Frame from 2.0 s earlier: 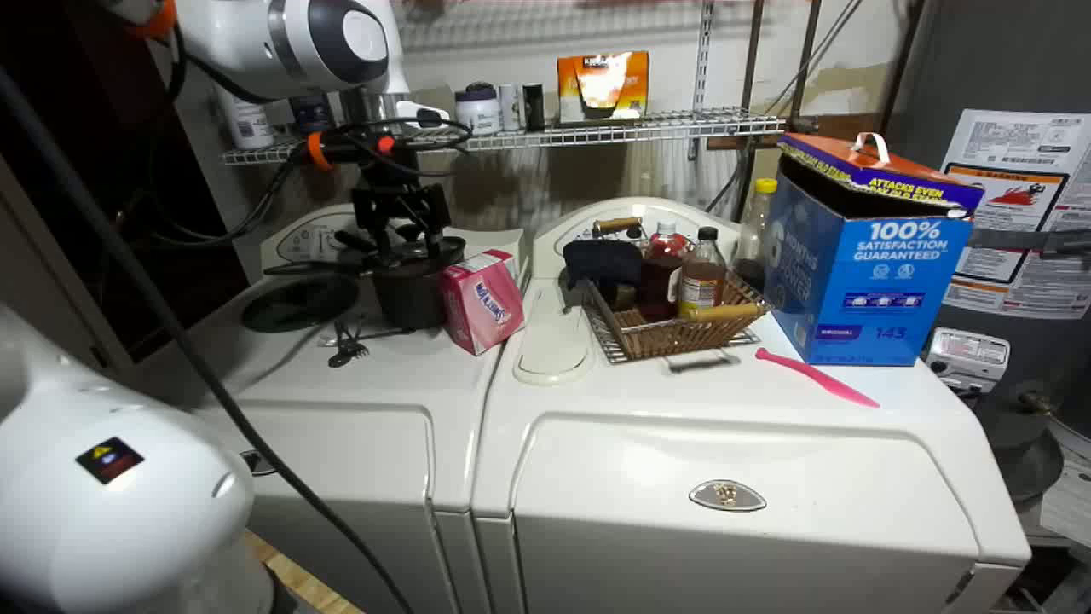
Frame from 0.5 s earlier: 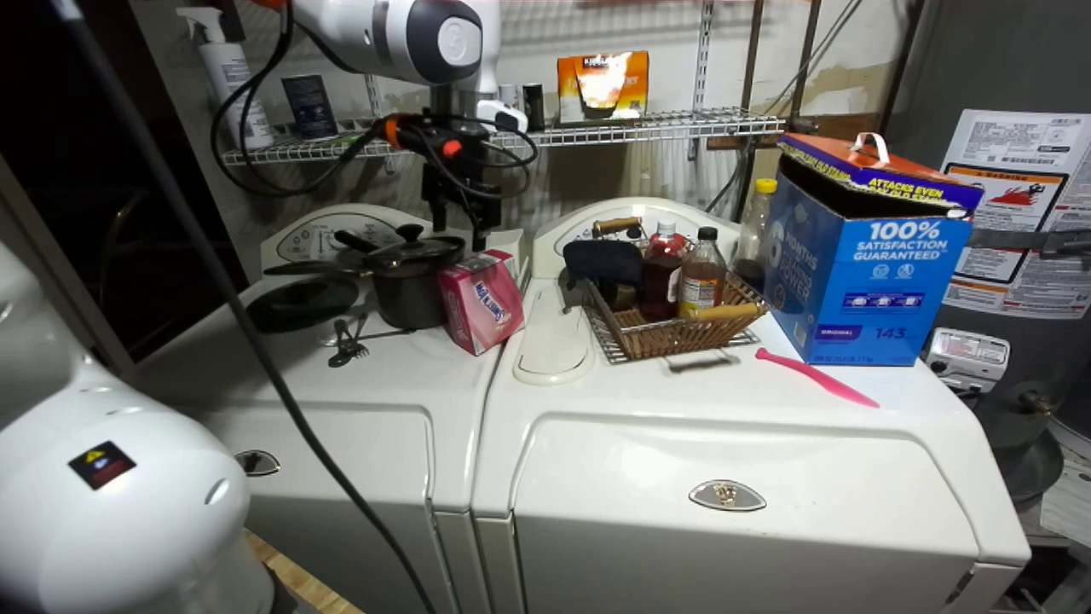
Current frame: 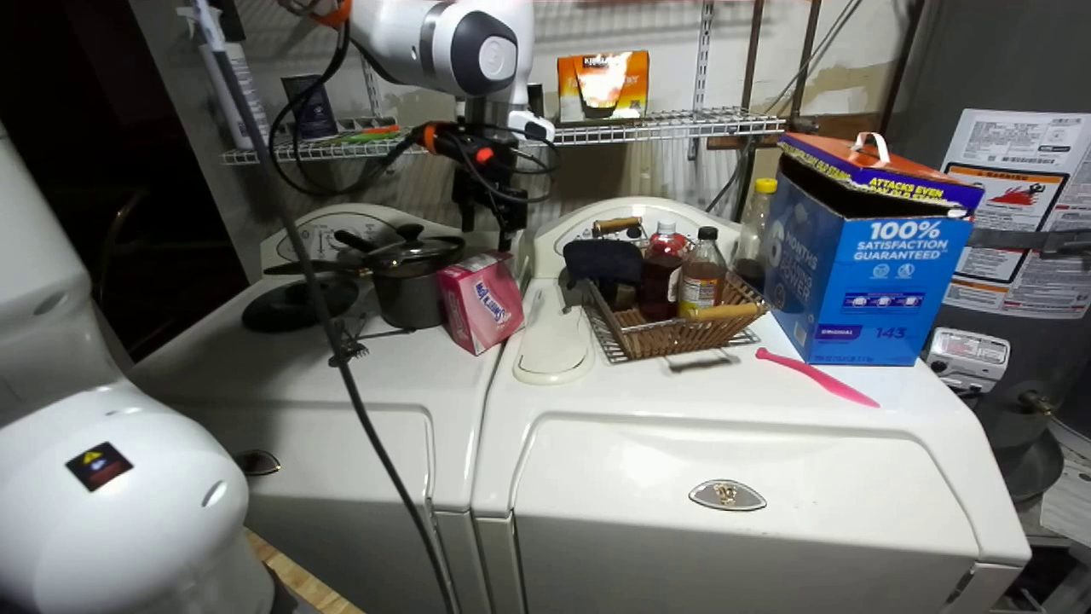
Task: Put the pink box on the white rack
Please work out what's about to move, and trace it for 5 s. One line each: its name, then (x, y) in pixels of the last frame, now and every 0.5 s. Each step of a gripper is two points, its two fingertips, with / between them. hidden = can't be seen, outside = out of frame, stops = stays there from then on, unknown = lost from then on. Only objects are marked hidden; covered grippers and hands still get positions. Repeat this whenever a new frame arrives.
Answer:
pink box: (481, 302) (481, 302) (481, 302) (481, 302) (481, 302) (478, 292) (479, 240) (464, 190) (467, 190) (447, 150) (415, 107)
gripper: (504, 252)/(471, 235) (512, 256)/(481, 241) (512, 262)/(483, 251) (516, 269)/(489, 260) (511, 277)/(490, 271) (507, 265)/(487, 259) (505, 205)/(484, 204) (484, 153)/(461, 154) (488, 161)/(465, 162) (470, 107)/(443, 115) (417, 58)/(386, 71)

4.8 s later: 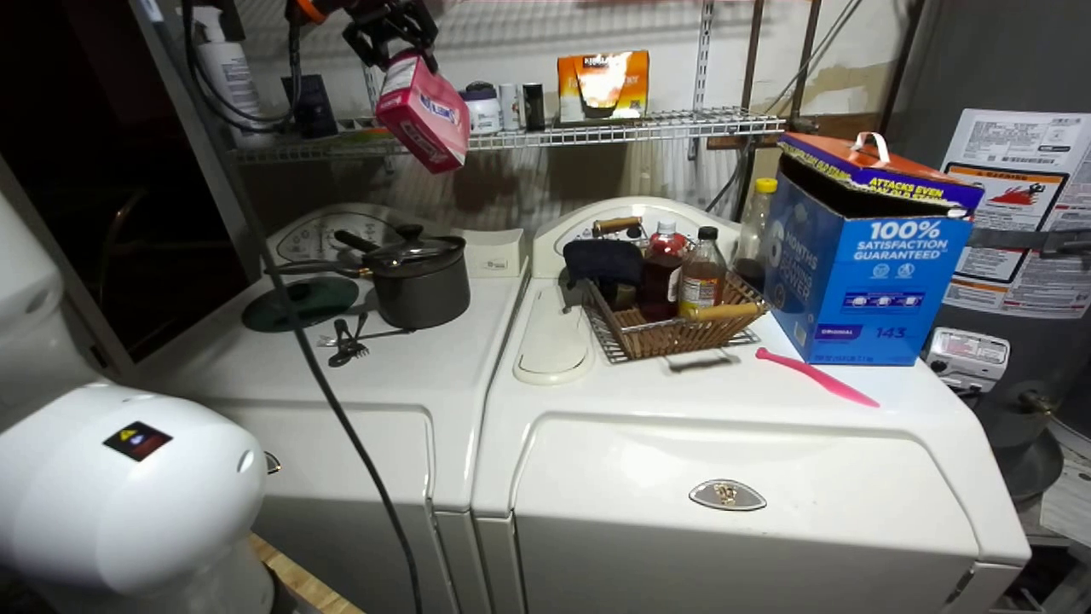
pink box: (421, 113) (407, 100) (395, 86) (394, 78) (407, 82) (413, 84) (401, 90) (398, 97) (403, 100) (410, 102) (416, 104)
gripper: (436, 72)/(406, 83) (404, 51)/(375, 66) (395, 48)/(368, 63) (391, 33)/(366, 47) (407, 50)/(383, 63) (409, 42)/(386, 55) (404, 51)/(378, 60) (406, 65)/(380, 70) (411, 67)/(384, 71) (416, 65)/(380, 71) (411, 70)/(375, 79)

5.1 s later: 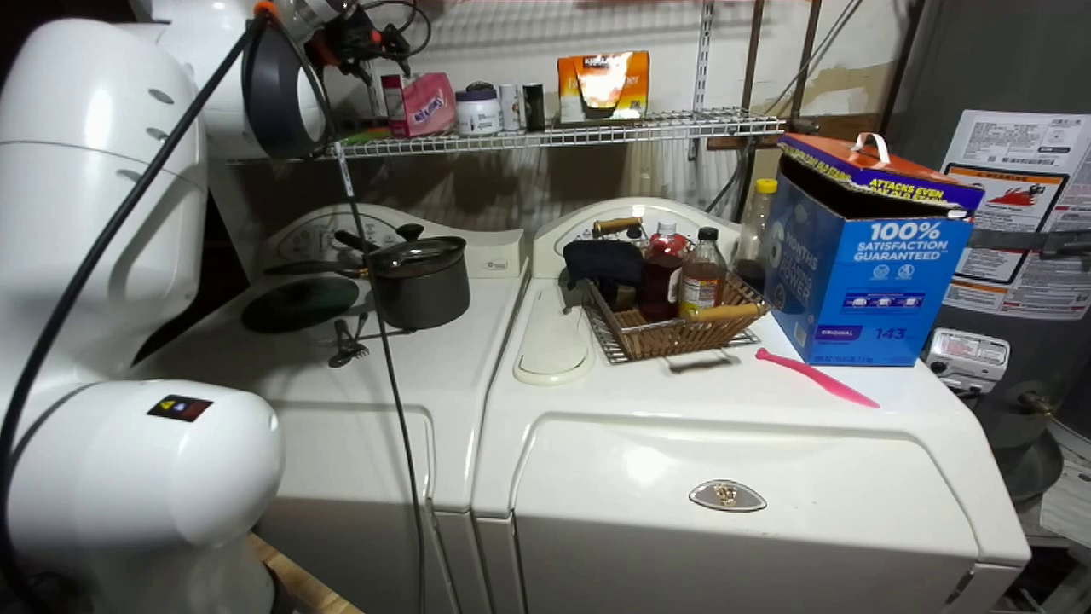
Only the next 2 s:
gripper: (406, 72)/(371, 82) (377, 96)/(338, 99) (360, 110)/(320, 113) (321, 100)/(282, 108) (324, 102)/(288, 121)

